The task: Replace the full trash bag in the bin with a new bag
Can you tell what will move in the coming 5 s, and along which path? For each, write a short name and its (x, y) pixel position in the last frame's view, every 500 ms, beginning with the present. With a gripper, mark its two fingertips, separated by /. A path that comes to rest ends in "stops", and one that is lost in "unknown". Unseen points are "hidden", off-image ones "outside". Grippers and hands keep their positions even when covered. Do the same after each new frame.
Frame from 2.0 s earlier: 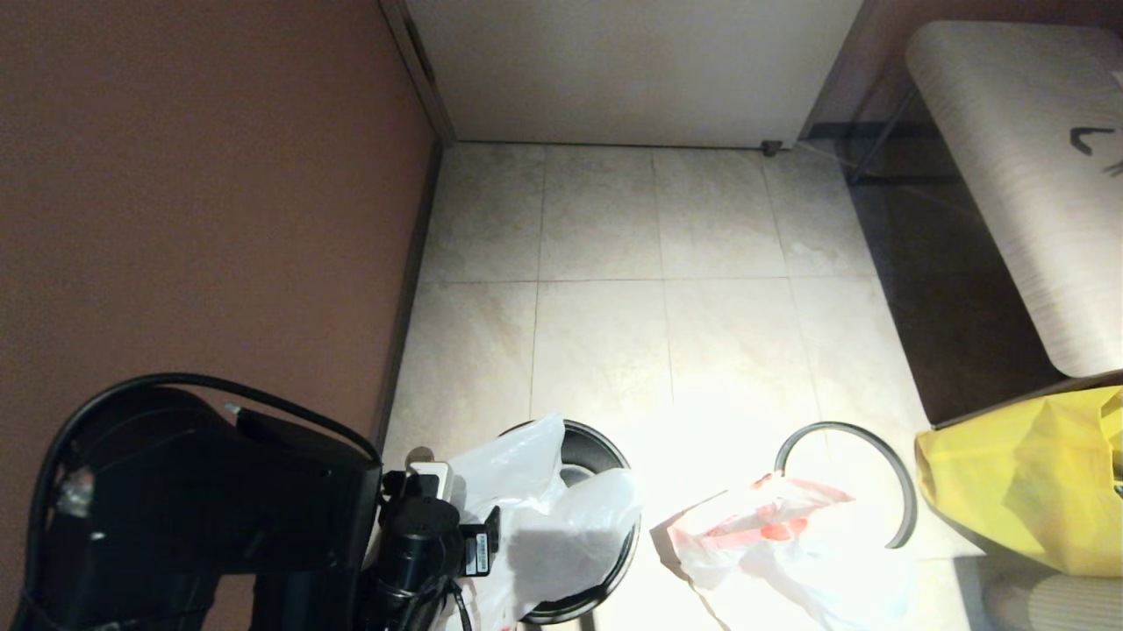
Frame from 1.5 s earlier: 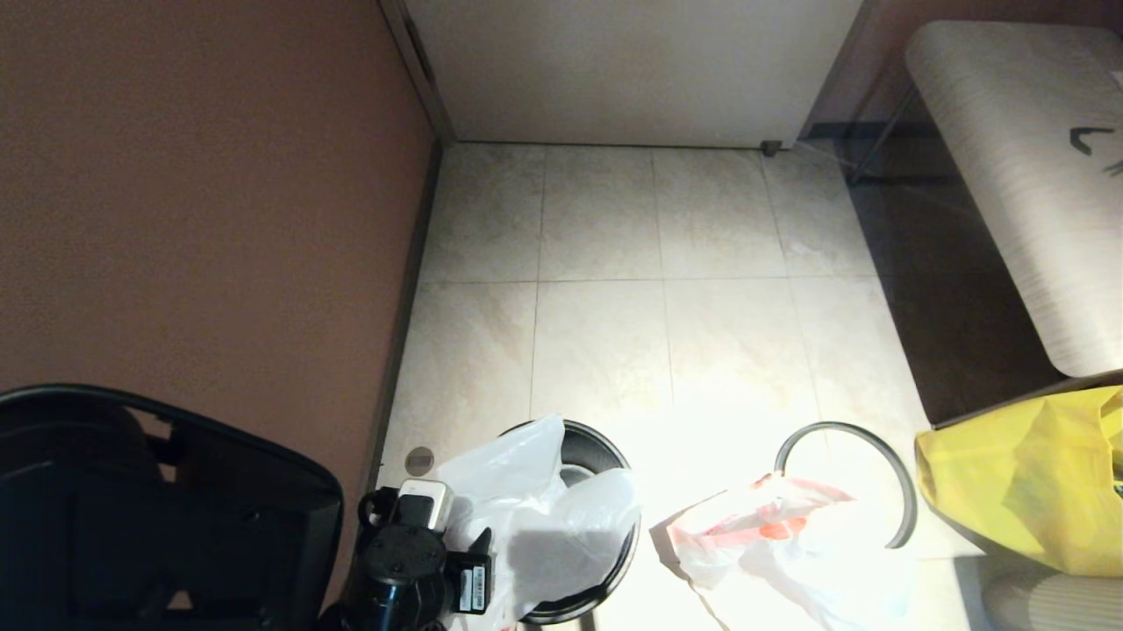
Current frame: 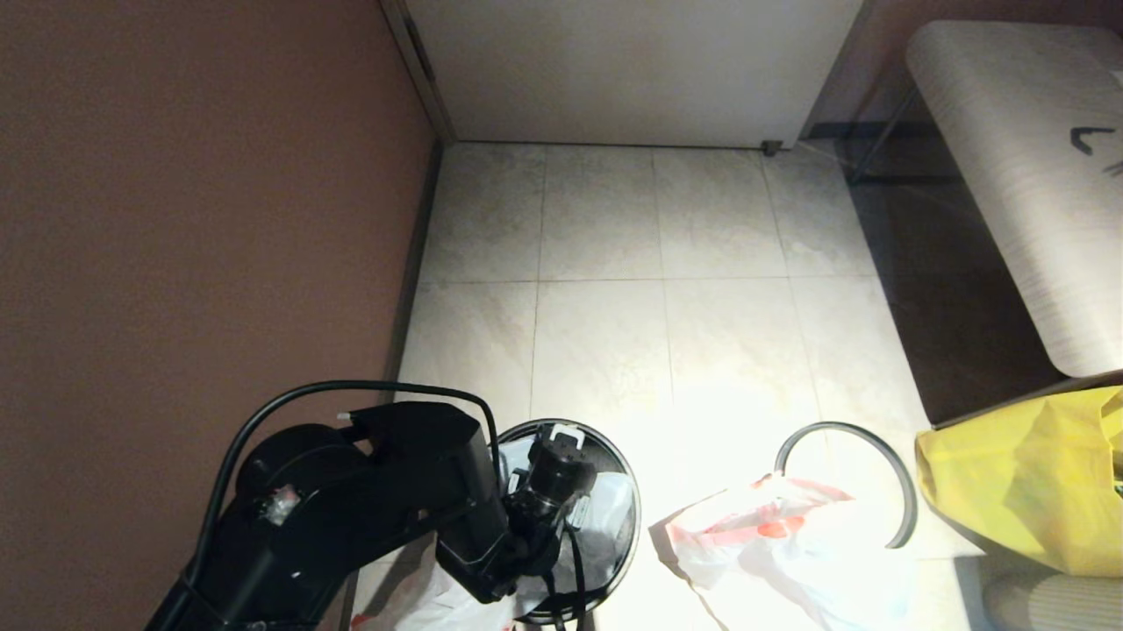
robot's left gripper: (552, 479)/(553, 479) (554, 471)/(555, 471) (540, 461)/(541, 462) (537, 480)/(538, 481) (533, 471)/(533, 472) (526, 470)/(527, 471) (539, 471)/(540, 471) (542, 464)/(543, 464) (585, 499)/(586, 500) (620, 526)/(621, 526) (596, 526)/(597, 527)

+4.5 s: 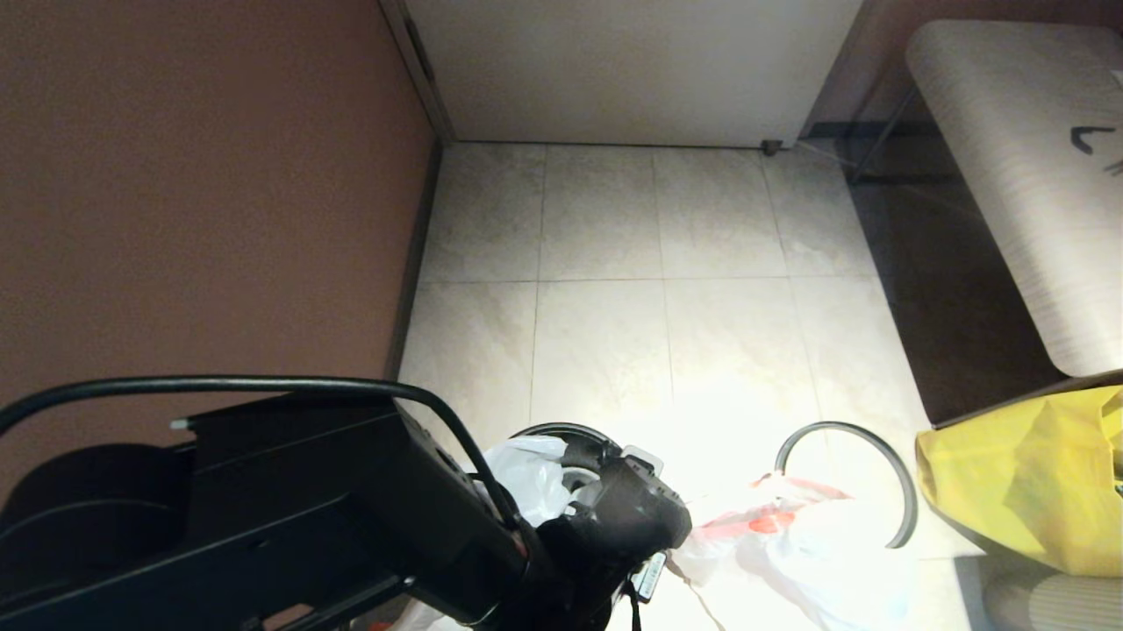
robot's left gripper: (620, 528)/(622, 529) (591, 523)/(592, 524) (554, 523)/(555, 524) (542, 504)/(544, 505) (554, 488)/(555, 489) (519, 492)/(521, 492) outside outside outside outside outside

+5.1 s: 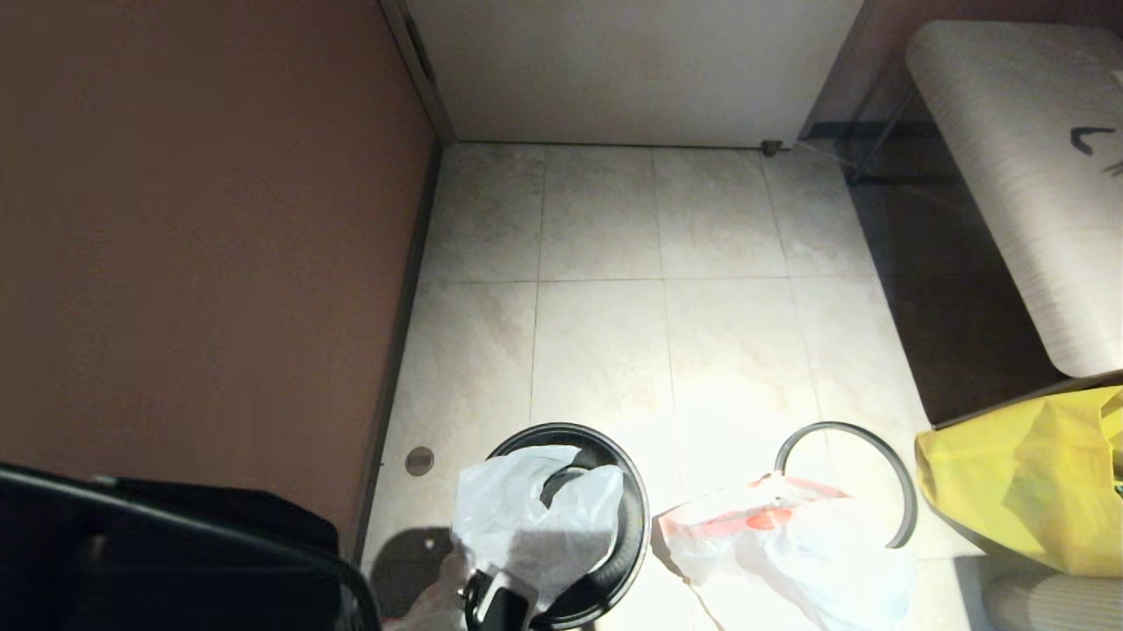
white plastic bag with red drawstring: (521, 543) (513, 552) (497, 550) (540, 533) (551, 529) stops
robot's left gripper: outside (535, 514)/(537, 515) (598, 470)/(600, 470) (635, 422)/(636, 422) (624, 411)/(627, 412) (603, 383)/(651, 403) (568, 383)/(629, 404) (476, 560)/(477, 560) (464, 591)/(479, 594) (425, 562)/(480, 571) (441, 587)/(504, 607)

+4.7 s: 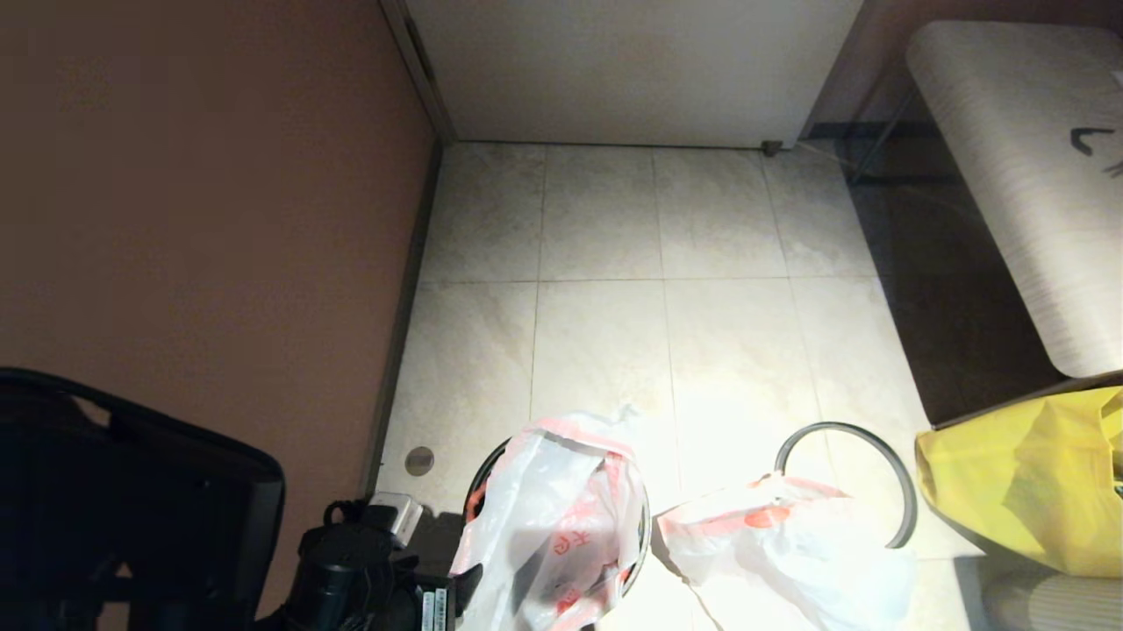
white plastic bag with red drawstring: (549, 526) (551, 525) (553, 525) (556, 517) (555, 489) (551, 486) (551, 485) (548, 485) (544, 487) (540, 486) (535, 484)
robot's left gripper: (414, 564)/(476, 573) (449, 587)/(513, 612) (476, 587)/(507, 599) (503, 558)/(503, 558) (500, 476)/(501, 476) (485, 447)/(486, 447) (484, 445)/(486, 445) (481, 448)/(482, 448) (482, 451)/(483, 451) (474, 447)/(476, 447) (467, 441)/(468, 441)
robot's right gripper: outside outside outside outside outside (1089, 517)/(1091, 517) (859, 516)/(860, 515) (700, 546)/(706, 543) (605, 557)/(654, 529) (574, 546)/(637, 513) (559, 543)/(626, 510)

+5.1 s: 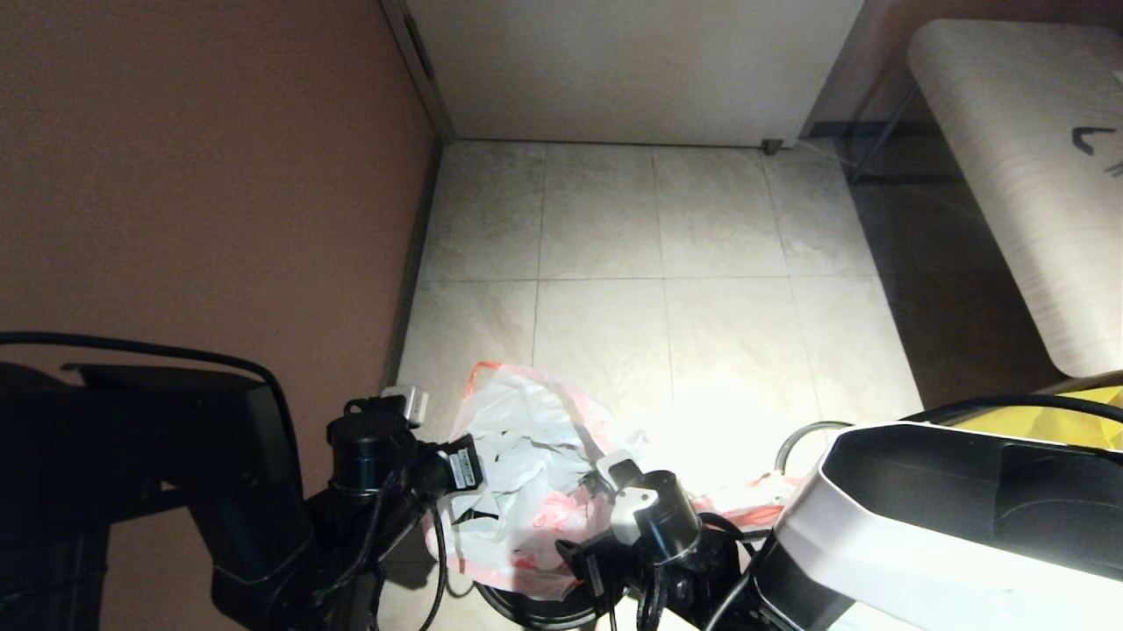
white plastic bag with red drawstring: (533, 484) (532, 485) (539, 507) (552, 555) (551, 550) (551, 522) (553, 491) (556, 459) (559, 450) stops
black round trash bin: (558, 524) (558, 524) (558, 524) (558, 524) (553, 510) (553, 480) (560, 445) (567, 410) (570, 403) stops
robot's left gripper: (466, 440)/(468, 440) (466, 439)/(467, 439) (468, 466)/(470, 466) (450, 547)/(451, 547) (445, 546)/(446, 546) (456, 500)/(457, 500) (453, 467)/(454, 467) (440, 463)/(472, 463) (403, 487)/(463, 487) (451, 469)/(519, 469) (487, 474)/(556, 465)
robot's right gripper: (562, 539)/(621, 510) (588, 522)/(591, 521) (630, 539)/(632, 538) (678, 600)/(679, 599) (646, 562)/(648, 561) (624, 486)/(625, 486) (634, 453)/(635, 452) (638, 442)/(639, 442) (648, 437)/(649, 437) stops

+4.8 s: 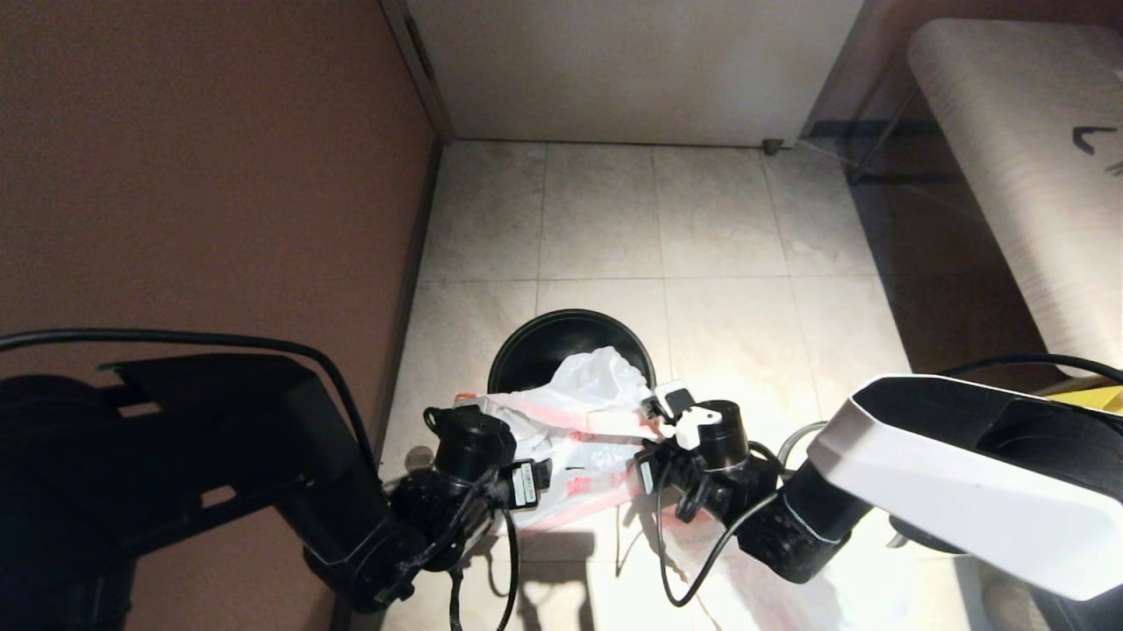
black round trash bin: (572, 401) (572, 400) (572, 400) (572, 400) (572, 400) (578, 398) (602, 411) (591, 403) (583, 394) stops
robot's left gripper: (479, 471)/(548, 464) (498, 476)/(566, 464) (509, 459)/(573, 440) (510, 444)/(571, 423) (508, 446)/(570, 426) (520, 441)/(555, 429) (532, 434)/(540, 431) (520, 417)/(528, 414) (510, 407)/(518, 404) stops
robot's right gripper: (649, 435)/(650, 434) (649, 434)/(650, 434) (650, 430)/(651, 430) (654, 423)/(655, 423) (656, 421)/(658, 421) (657, 419)/(658, 418) (658, 420)/(659, 419) (670, 441)/(671, 441) (666, 451)/(667, 450) (657, 439)/(665, 436) (646, 450)/(688, 436)

